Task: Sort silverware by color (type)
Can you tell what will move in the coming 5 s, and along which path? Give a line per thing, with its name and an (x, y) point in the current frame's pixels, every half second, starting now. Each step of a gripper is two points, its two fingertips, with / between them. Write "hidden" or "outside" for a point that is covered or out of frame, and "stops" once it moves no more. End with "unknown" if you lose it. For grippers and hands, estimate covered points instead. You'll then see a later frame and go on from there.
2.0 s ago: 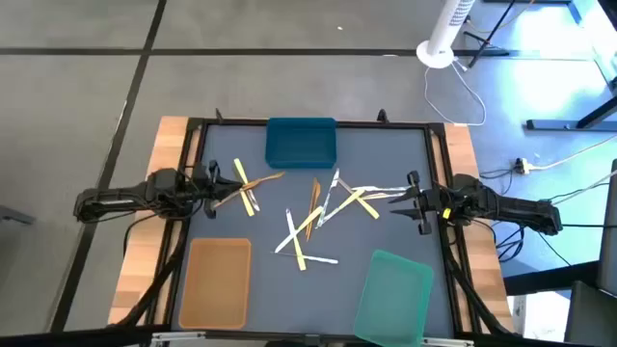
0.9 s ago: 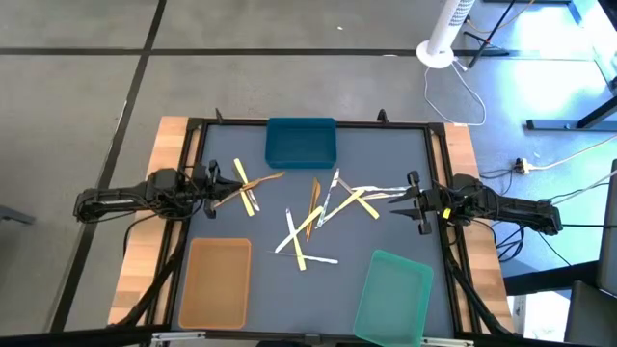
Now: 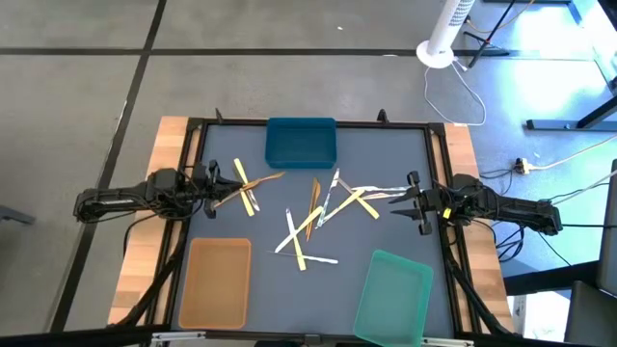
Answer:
robot's right gripper: (391, 212)/(389, 204) (390, 209)/(388, 202) (388, 201)/(387, 188) (389, 200)/(388, 183) (392, 195)/(390, 179) (376, 195)/(376, 177) (356, 199)/(356, 181) (352, 207)/(350, 191) (352, 208)/(349, 192) (350, 211)/(347, 196) (350, 209)/(348, 200)

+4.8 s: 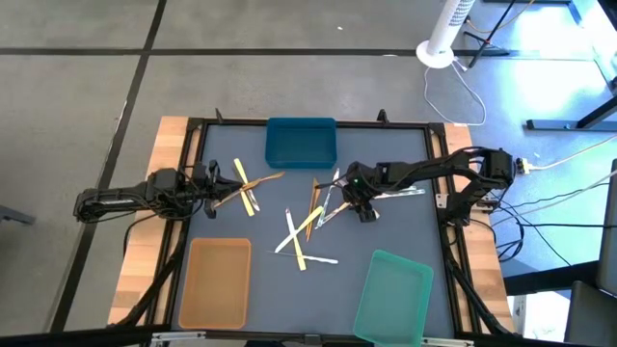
yellow-handled knife: (341, 207) (342, 208) (341, 207) (340, 206) (336, 204) (333, 205) (330, 207) (337, 234) (359, 260) (385, 283) (394, 298)
robot's right gripper: (350, 209)/(347, 198) (350, 209)/(348, 201) (350, 208)/(348, 203) (349, 204)/(348, 202) (349, 201)/(348, 198) (347, 194)/(347, 191) (345, 205)/(344, 203) (355, 232)/(354, 230) (377, 258)/(376, 256) (402, 283)/(402, 281) (419, 298)/(417, 295)

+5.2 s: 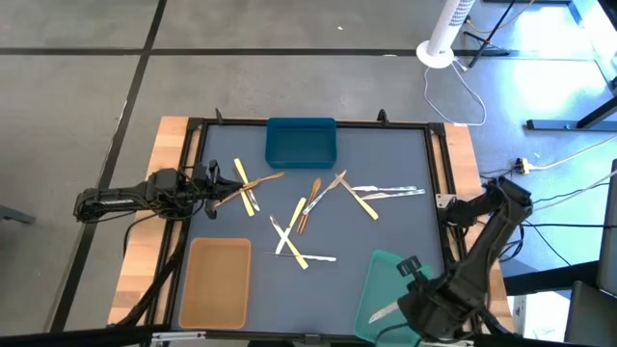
robot's left gripper: (243, 186)/(243, 186) (243, 186)/(243, 186) (243, 186)/(243, 186) (243, 186)/(243, 186) (243, 186)/(243, 186) (242, 185)/(242, 185) (242, 185)/(242, 185) (242, 179)/(242, 188) (246, 175)/(245, 184) (273, 180)/(273, 191) (303, 203)/(303, 215)
robot's right gripper: (414, 296)/(412, 293) (405, 296)/(403, 293) (402, 296)/(399, 292) (403, 297)/(396, 285) (398, 290)/(393, 278) (389, 267)/(387, 254) (385, 237)/(386, 223) (388, 231)/(390, 217) (397, 208)/(400, 194) (393, 206)/(397, 193) (375, 202)/(379, 190)

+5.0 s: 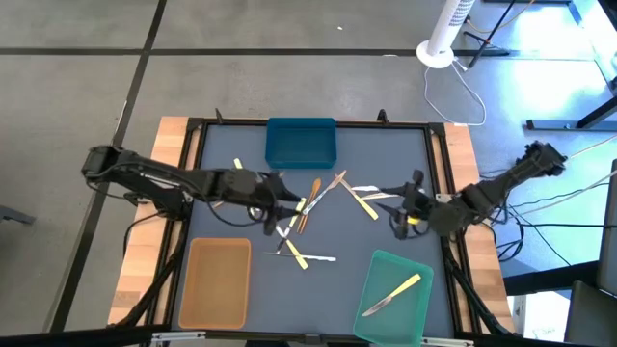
robot's left gripper: (303, 203)/(303, 215) (306, 237)/(305, 249) (285, 242)/(284, 253) (287, 247)/(286, 258) (311, 248)/(310, 259) (317, 253)/(317, 264) (312, 254)/(311, 265) (312, 256)/(311, 262) (312, 258)/(312, 259) (313, 257)/(312, 259) (317, 249)/(317, 251)
robot's right gripper: (375, 202)/(379, 190) (363, 191)/(365, 179) (361, 191)/(363, 179) (354, 197)/(356, 185) stops

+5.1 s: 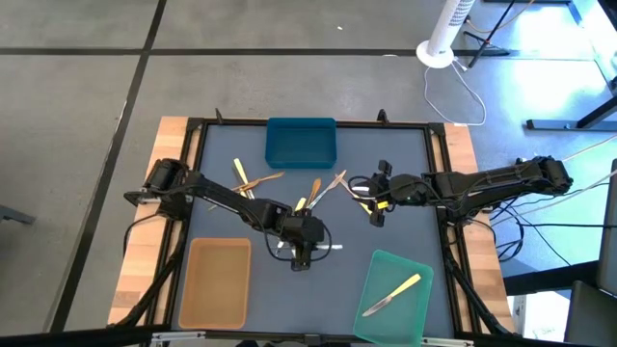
silver knife: (306, 247) (294, 241) (254, 261) (233, 270) (219, 274) stops
robot's left gripper: (317, 247)/(317, 249) (303, 240)/(303, 241) (266, 255)/(267, 256) (243, 263)/(244, 265) (227, 264)/(229, 265) (226, 266)/(227, 267) (225, 265)/(227, 266) (225, 265)/(229, 268) (223, 264)/(231, 270) (218, 269)/(227, 275) (223, 266)/(231, 272)

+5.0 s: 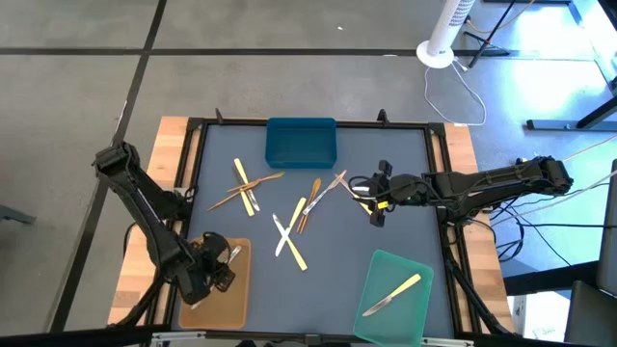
robot's left gripper: (223, 266)/(231, 272) (236, 245)/(240, 253) (245, 219)/(251, 228) (265, 201)/(271, 208) (282, 185)/(287, 192) (296, 195)/(299, 206) (311, 210)/(313, 220) (315, 238)/(313, 249) (298, 244)/(292, 255) (299, 243)/(293, 253) (306, 246)/(300, 256)

